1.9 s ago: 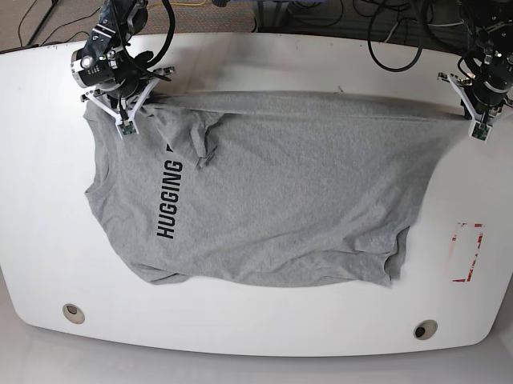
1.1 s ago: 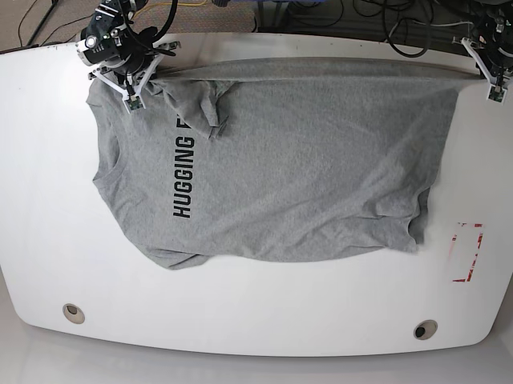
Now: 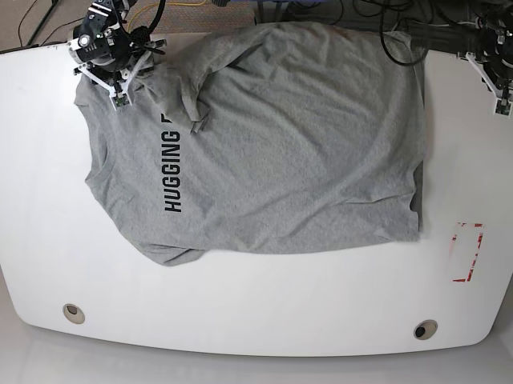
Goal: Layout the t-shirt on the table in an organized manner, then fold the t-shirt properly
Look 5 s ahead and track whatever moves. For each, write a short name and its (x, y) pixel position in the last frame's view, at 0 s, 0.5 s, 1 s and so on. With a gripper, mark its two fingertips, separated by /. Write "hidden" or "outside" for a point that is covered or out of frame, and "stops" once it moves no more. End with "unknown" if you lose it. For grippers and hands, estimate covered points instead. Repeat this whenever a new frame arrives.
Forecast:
robot's left gripper: (494, 94)/(493, 94) (488, 127)/(476, 124) (473, 170)/(459, 166) (450, 196)/(436, 190) (442, 196)/(429, 191) (437, 204)/(423, 199) (435, 205)/(422, 200) (435, 202)/(422, 197) (435, 203)/(422, 199) (433, 202)/(420, 199) (440, 221)/(428, 222)
robot's right gripper: (144, 69)/(122, 75) (141, 73)/(115, 77) (119, 93)/(93, 95) (116, 108)/(92, 115) (106, 133)/(80, 139) (106, 189)/(81, 192) (131, 234)/(110, 234) (122, 238)/(102, 236) (132, 226)/(113, 223) (147, 231)/(129, 228) (148, 228)/(145, 228)

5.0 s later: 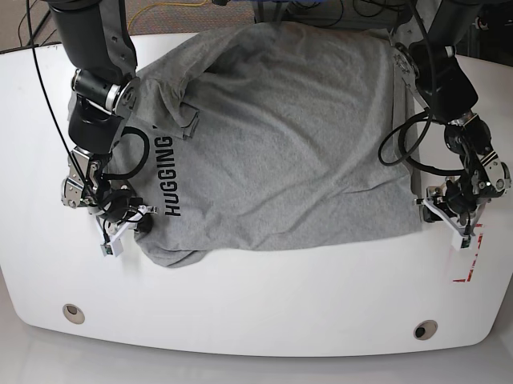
grey printed t-shirt: (261, 142) (261, 142) (261, 142) (261, 142) (261, 142) (259, 144) (259, 145) (265, 236) (295, 337) (370, 365) (273, 343)
robot's left gripper: (440, 221)/(428, 222) (439, 222)/(419, 226) (427, 220)/(406, 223) (409, 225)/(392, 228) (398, 226)/(396, 226) (410, 245)/(409, 245) (417, 258)/(416, 258) (449, 341)/(448, 341) outside outside outside
robot's right gripper: (148, 228)/(145, 228) (149, 228)/(147, 228) (150, 228)/(147, 228) (150, 228)/(147, 227) (149, 227)/(148, 227) (121, 234)/(119, 234) (112, 226)/(110, 226) (82, 310)/(80, 310) outside outside (20, 343)/(18, 343)

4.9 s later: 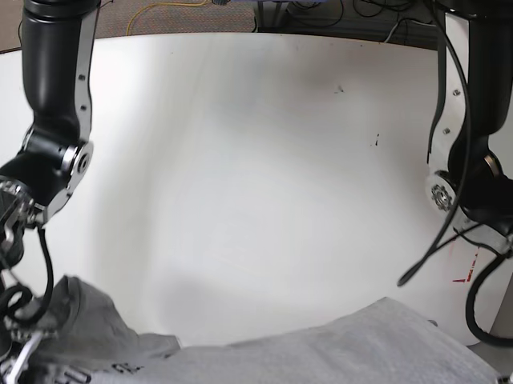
grey printed t-shirt: (277, 362) (256, 266) (255, 210) (255, 204) (253, 199) (249, 197) (246, 194) (244, 193) (240, 190) stops
robot's left gripper: outside (475, 278)/(474, 278) (467, 185)/(466, 185) (469, 164)/(468, 164) (449, 186)/(448, 186) (444, 184)/(443, 184) (434, 180)/(433, 179) (443, 185)/(424, 182) (467, 216)/(447, 211) (453, 225)/(432, 219) (407, 191)/(387, 184)
robot's right gripper: (13, 379)/(10, 379) (78, 213)/(76, 213) (103, 155)/(102, 155) (109, 132)/(107, 133) (108, 127)/(106, 128) (109, 120)/(107, 121) (119, 111)/(95, 118) (113, 112)/(84, 122) (83, 121)/(54, 124) (90, 117)/(61, 120) (75, 107)/(48, 107)

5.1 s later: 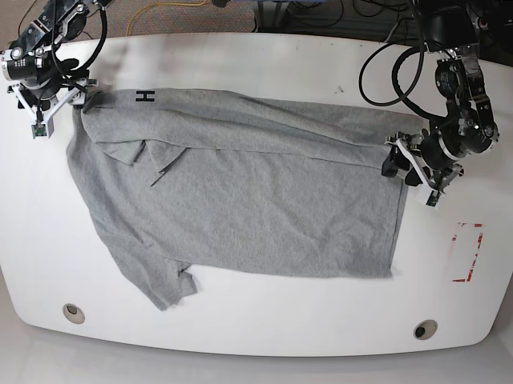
robot's left gripper: (406, 186)/(386, 179) (417, 167)/(398, 159) (425, 159)/(406, 153) (423, 163)/(404, 153) (443, 193)/(422, 182) (396, 179)/(377, 167) (397, 161)/(379, 152) (408, 158)/(390, 148) (411, 156)/(393, 146) stops
robot's right gripper: (78, 105)/(50, 104) (98, 87)/(74, 85) (100, 93)/(76, 90) (78, 101)/(52, 101) (71, 113)/(44, 114) (77, 129)/(51, 127) (87, 132)/(64, 128) (81, 131)/(67, 128) (82, 133)/(75, 133) (81, 139)/(51, 142) (77, 130)/(34, 132)

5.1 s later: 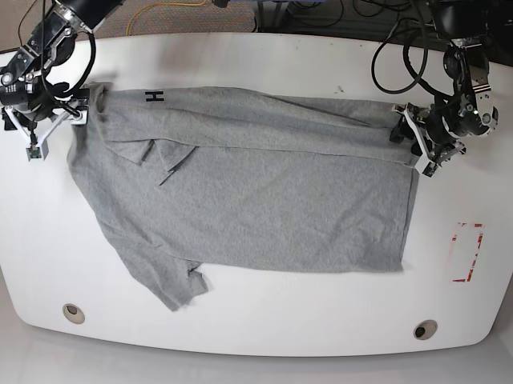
robot's right gripper: (80, 124)/(37, 125) (100, 108)/(58, 107) (105, 102)/(68, 98) (94, 102)/(56, 100) (85, 108)/(46, 110) (76, 117)/(37, 125) (73, 117)/(31, 130) (84, 132)/(40, 145) (90, 128)/(46, 141) (106, 110)/(66, 117) (106, 112)/(72, 116)

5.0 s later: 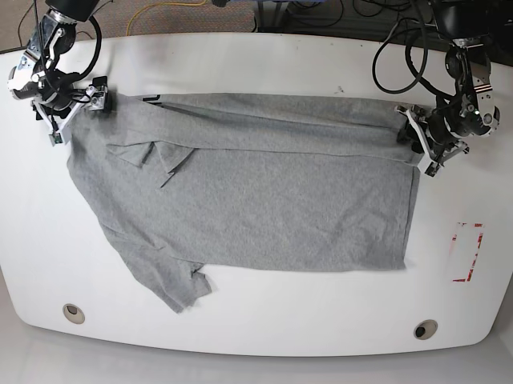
grey printed t-shirt: (244, 186) (244, 185) (244, 182) (243, 169) (244, 159) (246, 150) (251, 146) stops
robot's left gripper: (410, 151)/(399, 144) (406, 149)/(401, 146) (406, 143)/(401, 141) (411, 129)/(407, 126) (416, 111)/(411, 108) (418, 110)/(413, 107) (428, 115)/(412, 105) (436, 131)/(417, 117) (446, 141)/(426, 127) (453, 150)/(433, 137) (453, 150)/(433, 137)
robot's right gripper: (106, 112)/(72, 116) (93, 115)/(89, 115) (92, 109)/(88, 109) (89, 91)/(85, 92) (80, 81)/(77, 82) (85, 74)/(73, 77) (85, 75)/(43, 86) (88, 94)/(45, 104) (135, 120)/(93, 132) (168, 127)/(125, 142) (168, 120)/(129, 133)

